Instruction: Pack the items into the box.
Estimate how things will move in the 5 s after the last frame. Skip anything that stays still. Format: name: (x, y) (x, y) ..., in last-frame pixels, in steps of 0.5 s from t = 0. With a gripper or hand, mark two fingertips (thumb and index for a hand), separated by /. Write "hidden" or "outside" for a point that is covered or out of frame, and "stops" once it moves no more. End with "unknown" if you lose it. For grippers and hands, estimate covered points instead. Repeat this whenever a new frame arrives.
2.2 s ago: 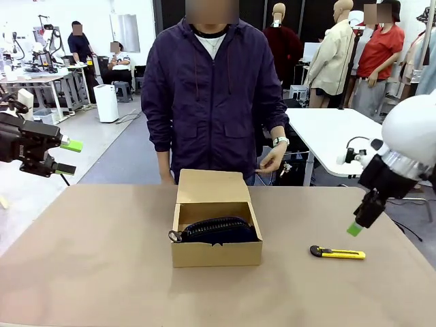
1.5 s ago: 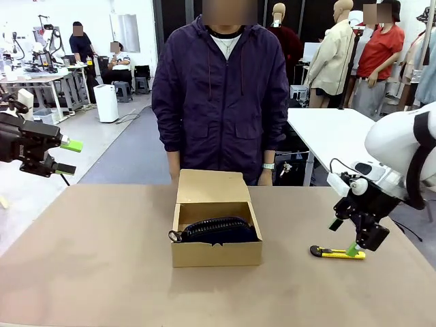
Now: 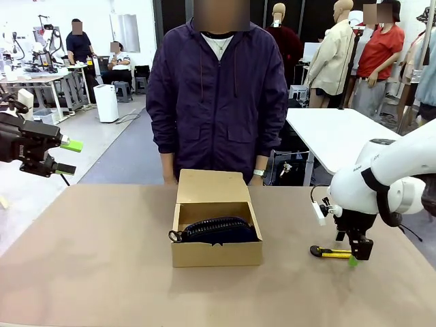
yellow and black utility knife: (337, 253) (336, 252) (335, 251) (338, 244) (344, 228) (335, 208) (266, 186) (224, 195) hidden hidden hidden
robot's right gripper: (339, 241)/(350, 263) (340, 246)/(347, 260) (341, 249)/(344, 255) (341, 249)/(344, 256) (354, 217)/(358, 223) (350, 212)/(353, 218) (269, 177)/(271, 183) (230, 191)/(232, 197) (225, 207)/(227, 213) (224, 206)/(229, 217) (231, 194)/(240, 213)

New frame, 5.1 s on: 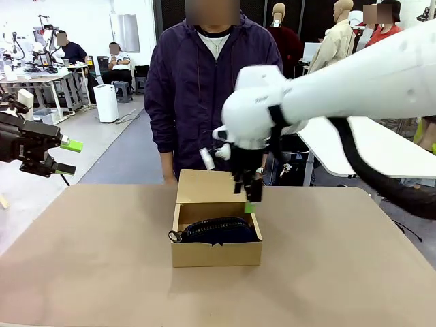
hand on the left: (178, 191)/(174, 200) (178, 190)/(174, 199) (178, 190)/(174, 199) (177, 190)/(173, 199) (178, 191)/(174, 199) (177, 147)/(178, 154) (177, 95)/(184, 101) (186, 127)/(185, 138) (194, 160)/(187, 174) (193, 176)/(184, 190) (179, 168)/(175, 175)
hand on the right: (247, 193)/(251, 202) (247, 193)/(250, 202) (247, 193)/(250, 202) (247, 193)/(250, 202) (247, 193)/(250, 202) (254, 147)/(254, 155) (259, 91)/(257, 99) (245, 124)/(249, 135) (231, 157)/(240, 172) (229, 175)/(240, 189) (246, 171)/(251, 178)
robot's left gripper: (81, 149)/(75, 169) (81, 149)/(75, 169) (81, 149)/(75, 169) (81, 149)/(75, 169) (81, 149)/(75, 169) (81, 149)/(75, 169) (81, 149)/(75, 169) (98, 155)/(87, 174) (116, 170)/(102, 186) stops
robot's right gripper: (242, 194)/(252, 211) (354, 199)/(367, 213) (352, 202)/(363, 216) (388, 205)/(378, 194) (378, 195)/(371, 160) (386, 207)/(376, 173) (387, 205)/(376, 172) (367, 199)/(353, 170) (320, 202)/(302, 181) stops

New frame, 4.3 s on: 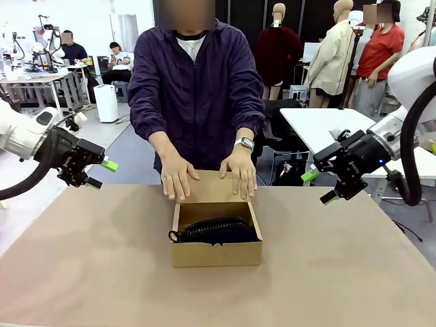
hand on the left: (199, 179)/(188, 196) (185, 171)/(179, 181) (175, 169)/(172, 175) (179, 187)/(175, 196) (179, 188)/(175, 198) (178, 190)/(174, 199) stops
hand on the right: (222, 177)/(235, 193) (240, 173)/(246, 182) (253, 172)/(255, 178) (249, 187)/(252, 197) (247, 189)/(251, 198) stops
robot's left gripper: (116, 169)/(101, 185) (118, 171)/(103, 187) (118, 171)/(103, 187) (122, 171)/(109, 185) (139, 186)/(136, 196) (139, 184)/(137, 194) (152, 174)/(149, 181) (173, 177)/(171, 184) (175, 179)/(173, 186) (180, 177)/(179, 181) (183, 177)/(183, 178)
robot's right gripper: (322, 202)/(304, 180) (320, 203)/(302, 181) (320, 203)/(302, 181) (315, 202)/(299, 182) (285, 212)/(274, 197) (281, 209)/(271, 194) (262, 201)/(255, 188) (244, 189)/(241, 175) (240, 193)/(239, 178) (237, 192)/(236, 184) (238, 183)/(237, 179)

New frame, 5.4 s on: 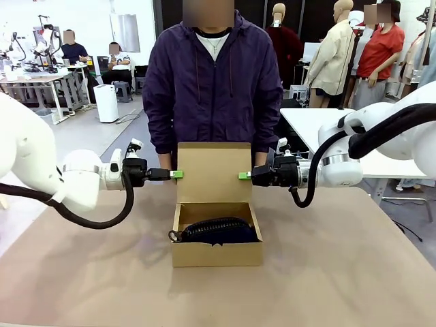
cardboard box with hinged lid: (216, 206) (216, 205) (216, 206) (216, 215) (217, 224) (217, 226) (217, 233) stops
robot's left gripper: (183, 175)/(183, 175) (182, 176)/(182, 176) (183, 173)/(183, 172) (187, 180)/(188, 178) (185, 195)/(186, 192) (183, 197)/(185, 187) (162, 196)/(168, 177) (141, 176)/(143, 159) (182, 195)/(185, 179) (181, 221)/(190, 203) (178, 231)/(190, 214)
robot's right gripper: (239, 178)/(239, 176) (240, 181)/(240, 178) (238, 176)/(238, 175) (238, 182)/(238, 184) (238, 196)/(238, 199) (241, 191)/(241, 200) (262, 190)/(264, 206) (293, 171)/(292, 180) (251, 171)/(247, 178) (239, 201)/(236, 212) (238, 199)/(236, 213)

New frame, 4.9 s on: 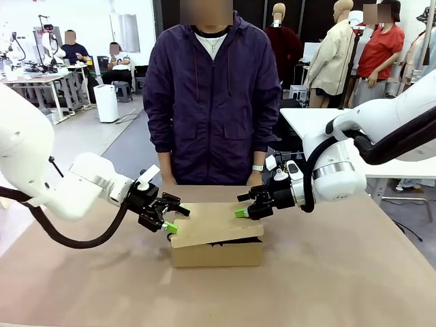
hand on the left: (177, 191)/(173, 200) (180, 191)/(176, 200) (186, 189)/(182, 199) (196, 180)/(192, 188) (205, 171)/(202, 178) (191, 213)/(185, 224) (185, 231)/(179, 241) (184, 231)/(182, 239) (189, 231)/(186, 238) (195, 230)/(191, 236) (196, 233)/(191, 239)
hand on the right: (246, 191)/(249, 200) (249, 191)/(253, 200) (254, 190)/(257, 199) (249, 178)/(251, 187) (234, 167)/(236, 173) (244, 210)/(248, 220) (248, 229)/(252, 239) (247, 234)/(249, 240) (233, 233)/(235, 239) (216, 232)/(219, 239) (215, 234)/(221, 243)
robot's left gripper: (178, 231)/(190, 213) (178, 224)/(189, 207) (152, 167)/(159, 162) (113, 141)/(117, 156) (106, 143)/(110, 159) stops
robot's right gripper: (238, 199)/(236, 213) (240, 194)/(238, 207) (275, 157)/(274, 153) (315, 163)/(319, 144) (320, 167)/(325, 147) stops

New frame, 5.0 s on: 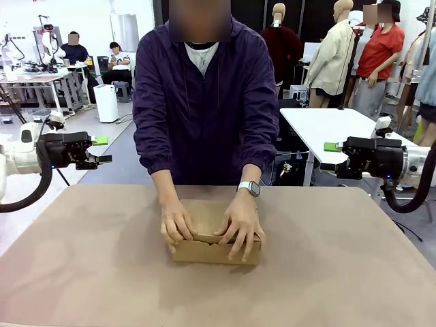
hand on the left: (196, 233)/(191, 239) (184, 235)/(177, 248) (187, 232)/(180, 244) (191, 228)/(183, 240) (194, 224)/(186, 237) (193, 217)/(183, 234) (182, 208)/(174, 221) (170, 199)/(166, 208) (169, 197)/(165, 205) stops
hand on the right: (215, 234)/(221, 243) (243, 238)/(255, 255) (242, 232)/(251, 250) (241, 227)/(248, 244) (239, 223)/(246, 239) (236, 220)/(247, 236) (240, 208)/(248, 221) (244, 197)/(248, 206) (242, 185)/(245, 194) (239, 174)/(241, 182) (235, 162)/(237, 170)

